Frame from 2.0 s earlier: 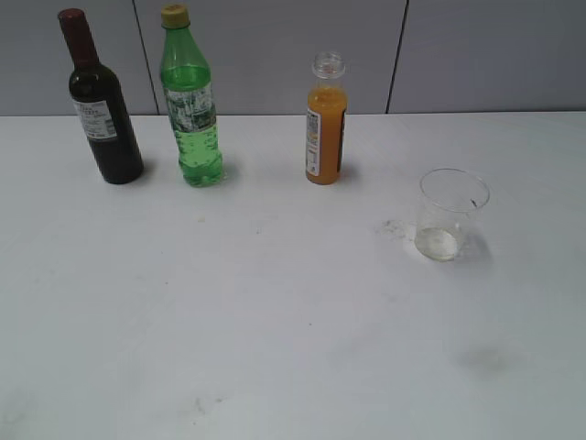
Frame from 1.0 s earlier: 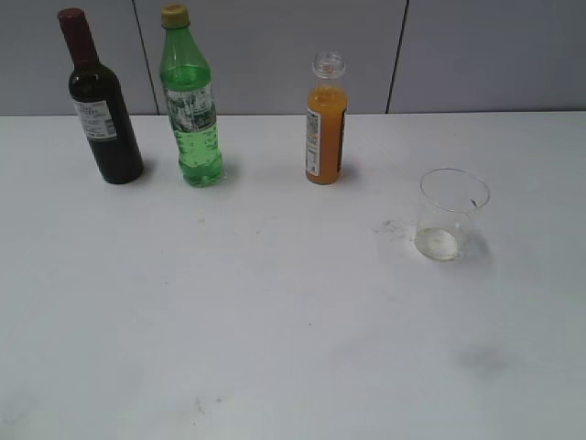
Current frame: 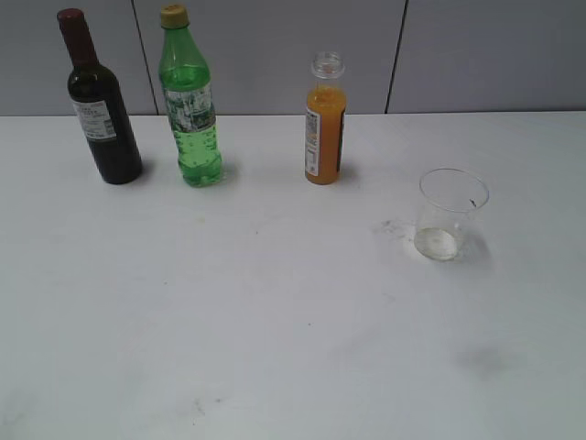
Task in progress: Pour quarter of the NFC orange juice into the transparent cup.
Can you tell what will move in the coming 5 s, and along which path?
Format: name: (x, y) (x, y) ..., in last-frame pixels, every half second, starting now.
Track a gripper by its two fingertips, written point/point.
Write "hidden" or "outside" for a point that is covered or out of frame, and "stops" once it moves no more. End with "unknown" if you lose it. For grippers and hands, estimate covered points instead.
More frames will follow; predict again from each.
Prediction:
robot's right gripper: outside outside outside (538, 135)/outside (467, 206)/(518, 194) (450, 243)/(500, 219) (449, 285)/(497, 266) (434, 240)/(480, 219) (418, 228)/(459, 205) (410, 227)/(449, 207) (409, 225)/(442, 207)

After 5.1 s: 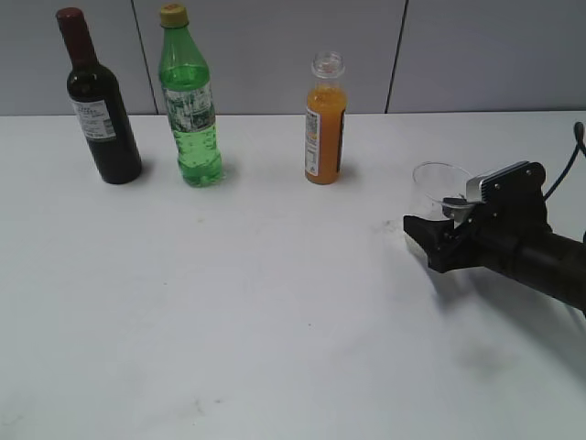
transparent cup: (440, 207) (411, 209) (381, 212) (277, 218) (249, 242) (246, 269) (248, 270) (256, 274) stops
robot's right gripper: (409, 225)/(441, 207) (394, 208)/(423, 182) (349, 246)/(366, 206) (246, 251)/(260, 205) (229, 274)/(242, 232) (231, 304)/(239, 259) (233, 315)/(241, 265) (263, 316)/(268, 264) (297, 295)/(305, 248) (341, 230)/(359, 183) (524, 101)/(579, 59)

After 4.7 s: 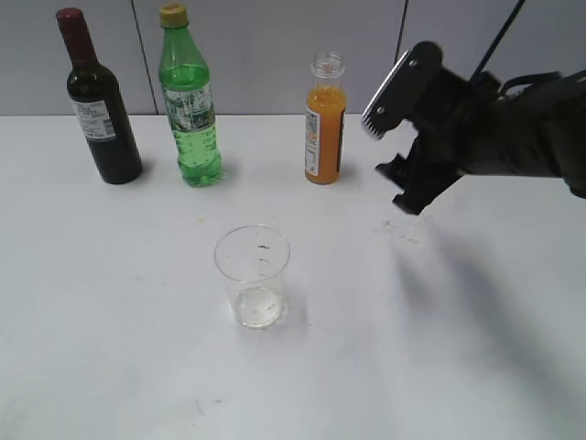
robot's right gripper: (382, 174)/(409, 127) (556, 131)/outside outside outside (472, 50)/outside outside stops

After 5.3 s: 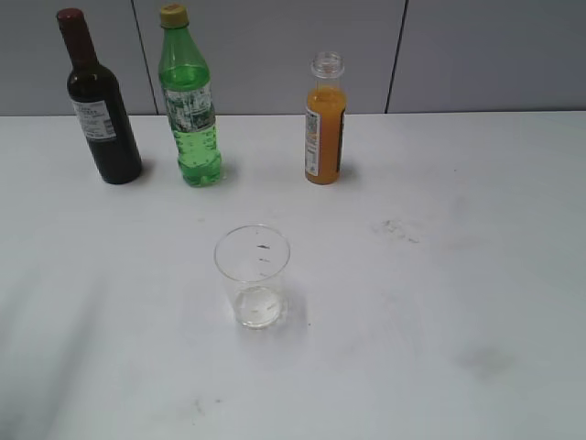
orange juice bottle: (325, 122) (325, 122) (325, 122) (325, 122) (326, 121) (327, 120) (327, 120) (328, 121) (330, 123) (329, 118) (324, 107)
robot's left gripper: outside (106, 67)/(148, 86) (221, 84)/(244, 109) (275, 115)/(295, 139) (293, 129)/(318, 153) (299, 123)/(328, 143) (308, 118)/(341, 137) (313, 116)/(347, 133) (325, 128)/(355, 143) (330, 129)/(353, 141) (326, 106)/(351, 122)

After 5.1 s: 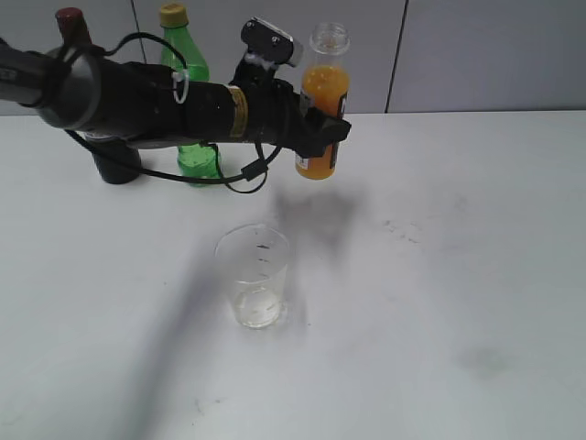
orange juice bottle: (322, 104) (253, 85) (171, 101) (128, 164) (125, 171) (114, 184) (103, 207) (108, 217) (125, 220) (137, 223) (142, 229)
robot's left gripper: (319, 112)/(343, 129) (248, 88)/(274, 106) (169, 108)/(198, 129) (115, 162)/(145, 188) (124, 171)/(153, 204) (116, 171)/(146, 207) (88, 197)/(117, 235) (94, 209)/(120, 248) (102, 215)/(126, 257) (118, 210)/(139, 253) (125, 212)/(140, 257)

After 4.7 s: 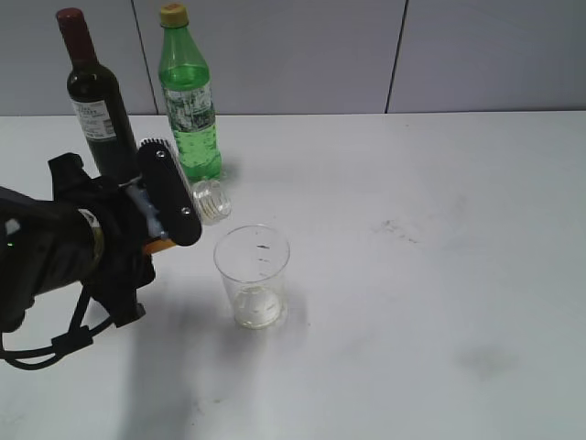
orange juice bottle: (139, 226) (144, 231) (143, 231) (141, 227) (139, 223) (142, 222) (165, 229) (182, 190) (162, 133) (214, 129) (267, 125)
robot's left gripper: (119, 216)/(137, 260) (126, 216)/(139, 262) (130, 215)/(137, 261) (123, 205)/(129, 251) (120, 196)/(124, 243) (123, 196)/(127, 243) (152, 214)/(171, 257) (163, 188)/(195, 223) (152, 141)/(185, 165) (223, 98)/(247, 119) (290, 90)/(311, 109)

